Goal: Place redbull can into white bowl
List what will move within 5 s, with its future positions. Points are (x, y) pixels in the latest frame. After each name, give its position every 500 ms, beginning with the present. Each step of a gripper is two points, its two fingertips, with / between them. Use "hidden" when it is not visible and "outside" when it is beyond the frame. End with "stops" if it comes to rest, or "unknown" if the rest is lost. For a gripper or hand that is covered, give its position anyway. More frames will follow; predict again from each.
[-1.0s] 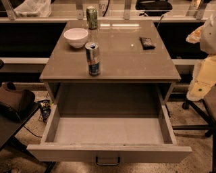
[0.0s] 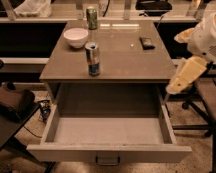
blue and silver Red Bull can: (93, 59) (93, 59) (93, 59) (93, 59) (93, 59) (93, 59) (93, 59) (93, 59) (93, 59) (93, 53) (92, 48)
robot gripper: (170, 90)/(175, 38) (147, 74)/(162, 32) (138, 62)/(160, 24) (131, 58)/(155, 23) (117, 59)/(138, 29) (105, 63)/(122, 37) (95, 66)/(110, 39) (88, 67)/(100, 41) (83, 62)/(93, 46) (83, 55)/(91, 42) (84, 48)/(90, 37)

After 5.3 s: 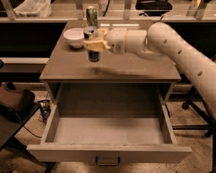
blue and silver Red Bull can: (92, 44) (89, 30) (87, 15) (83, 7) (75, 9) (68, 12) (71, 17) (75, 23) (74, 27) (74, 28) (75, 30)
robot gripper: (84, 43)/(88, 34) (81, 28)/(86, 21) (78, 12)/(83, 8) (74, 2)/(79, 0) (66, 5)/(71, 1) (60, 9)/(65, 3) (62, 14)/(67, 8) (67, 19)/(71, 14) (66, 24)/(70, 18) (64, 25)/(71, 17) (58, 30)/(72, 14)

